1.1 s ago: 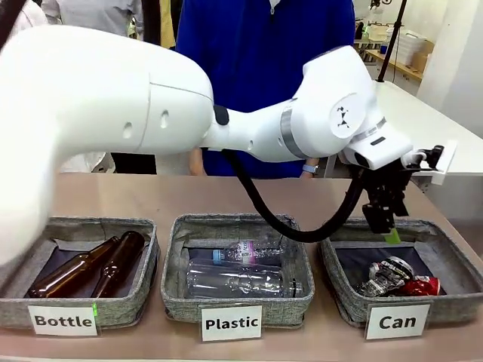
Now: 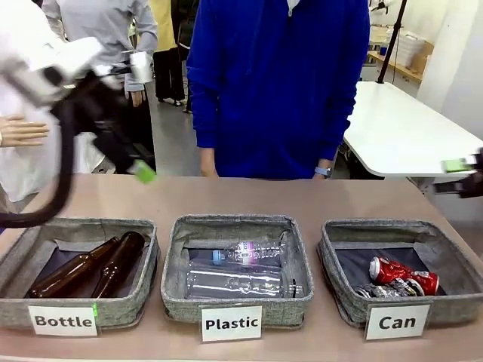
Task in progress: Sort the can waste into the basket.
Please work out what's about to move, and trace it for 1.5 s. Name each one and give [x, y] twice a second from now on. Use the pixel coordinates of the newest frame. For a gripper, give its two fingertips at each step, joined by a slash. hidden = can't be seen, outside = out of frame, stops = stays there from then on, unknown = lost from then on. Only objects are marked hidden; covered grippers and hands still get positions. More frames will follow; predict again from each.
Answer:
robot's left gripper: [156, 180]/[154, 161] [57, 191]/[56, 194] [41, 184]/[40, 198] [47, 183]/[46, 195]
robot's right gripper: [437, 189]/[446, 167] [381, 188]/[385, 163] stops

